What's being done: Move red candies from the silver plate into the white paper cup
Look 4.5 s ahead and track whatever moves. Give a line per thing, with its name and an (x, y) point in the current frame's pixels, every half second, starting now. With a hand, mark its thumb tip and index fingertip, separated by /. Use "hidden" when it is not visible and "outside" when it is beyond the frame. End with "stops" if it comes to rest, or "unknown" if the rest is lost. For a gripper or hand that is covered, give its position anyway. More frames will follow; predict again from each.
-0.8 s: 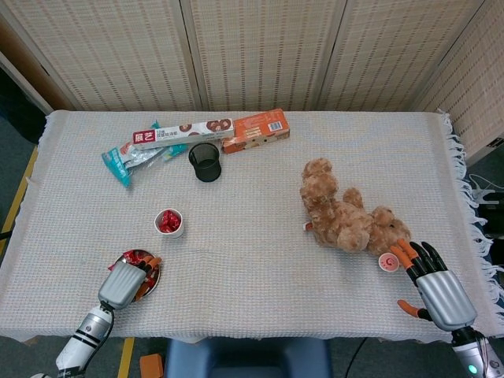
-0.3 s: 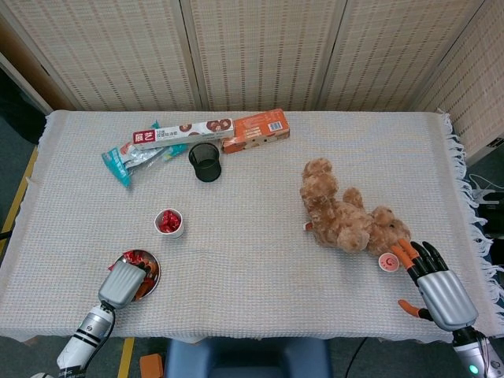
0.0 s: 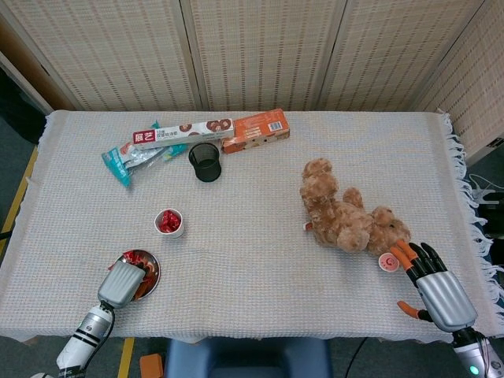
red wrapped candy: (148, 278) (146, 275) (146, 271) (150, 254) (165, 229) (166, 218) (165, 221) hidden hidden (161, 221)
left robot hand: (148, 281)/(152, 274) (147, 278)/(149, 270) (146, 274)/(149, 264) (152, 258)/(154, 247) (169, 232)/(170, 222) (169, 220)/(171, 210) (167, 224)/(177, 200) (176, 223)/(189, 195) (126, 272)/(134, 235) (96, 302)/(101, 260)

